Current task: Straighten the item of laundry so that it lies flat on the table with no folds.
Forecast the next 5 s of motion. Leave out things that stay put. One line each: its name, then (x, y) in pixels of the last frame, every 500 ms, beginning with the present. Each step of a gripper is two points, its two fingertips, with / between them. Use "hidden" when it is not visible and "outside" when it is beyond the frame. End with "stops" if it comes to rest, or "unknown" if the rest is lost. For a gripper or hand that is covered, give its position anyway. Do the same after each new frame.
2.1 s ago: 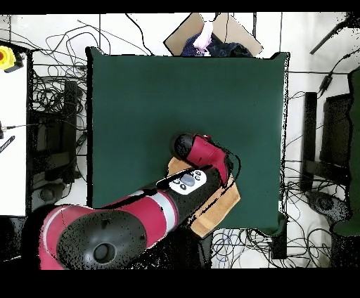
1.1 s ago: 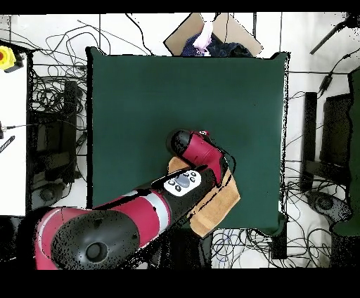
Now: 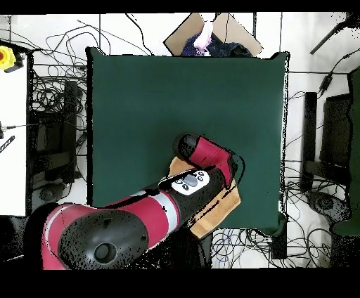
orange towel: (199, 191) (198, 192) (197, 192) (198, 192) (199, 191) (201, 189) (202, 188) (203, 188) (203, 187) (202, 182) (201, 174)
gripper: (220, 156)/(224, 164) (223, 162)/(223, 162) (224, 163)/(224, 163) (225, 161)/(225, 161) (225, 159)/(225, 159) (226, 156)/(226, 156) (230, 152)/(230, 152) (229, 151)/(229, 151) (225, 149)/(225, 149) (219, 141)/(219, 141) (210, 130)/(210, 130)

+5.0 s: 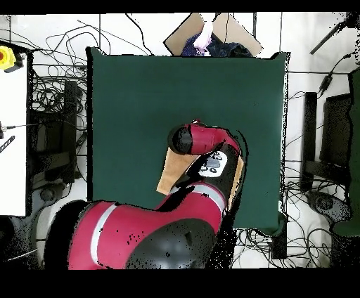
orange towel: (201, 174) (200, 166) (201, 158) (202, 154) stops
gripper: (210, 131)/(210, 131) (204, 122)/(204, 122) (199, 115)/(199, 115) (197, 113)/(197, 113) (197, 111)/(200, 112) (192, 104)/(201, 107) (193, 101)/(202, 104) (195, 103)/(204, 106) (195, 114)/(204, 117) (196, 133)/(205, 136) (199, 149)/(209, 150)

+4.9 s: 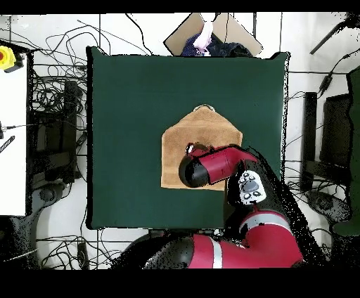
gripper: (199, 147)/(208, 148) (201, 161)/(211, 161) (206, 169)/(216, 168) (204, 170)/(213, 170) (203, 170)/(213, 170) (203, 170)/(209, 169) (205, 170)/(205, 170) (205, 170)/(205, 170) (205, 170)/(205, 170) (206, 173)/(206, 173) (205, 177)/(205, 177)

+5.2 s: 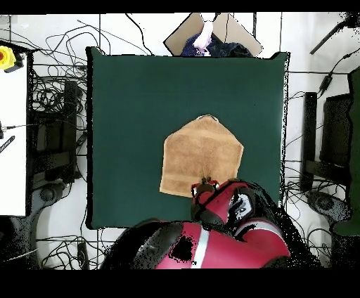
orange towel: (201, 161) (200, 168) (200, 171) (200, 172) (201, 179) (203, 194) (204, 205) stops
gripper: (205, 180)/(205, 180) (203, 189)/(203, 189) (203, 191)/(203, 191) (203, 191)/(203, 191) (204, 198)/(204, 198) (205, 216)/(205, 216) (208, 228)/(208, 228) (189, 220)/(199, 219) (188, 217)/(198, 216) (200, 204)/(210, 204) (203, 195)/(214, 197)

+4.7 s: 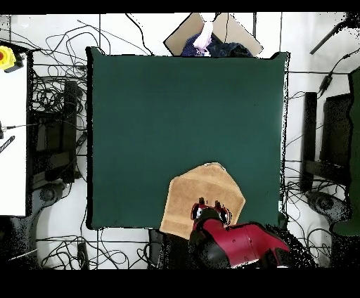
gripper: (204, 199)/(215, 201) (201, 188)/(212, 189) (201, 170)/(212, 172) (195, 152)/(204, 157) (198, 138)/(204, 146) (211, 141)/(214, 150) (216, 153)/(219, 162) (220, 154)/(224, 163) (225, 159)/(227, 162) (235, 165)/(235, 165) (240, 164)/(243, 172)

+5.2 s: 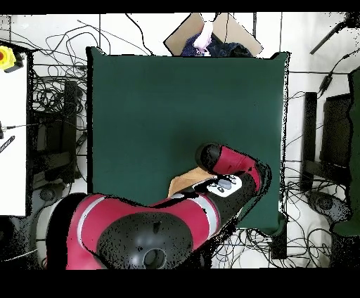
gripper: (240, 165)/(244, 174) (240, 162)/(244, 171) (235, 153)/(238, 162) (227, 149)/(230, 158) (216, 145)/(220, 154) (221, 145)/(224, 154) (218, 155)/(221, 164) (216, 158)/(219, 167) (224, 160)/(226, 166) (233, 164)/(233, 164) (235, 163)/(235, 163)

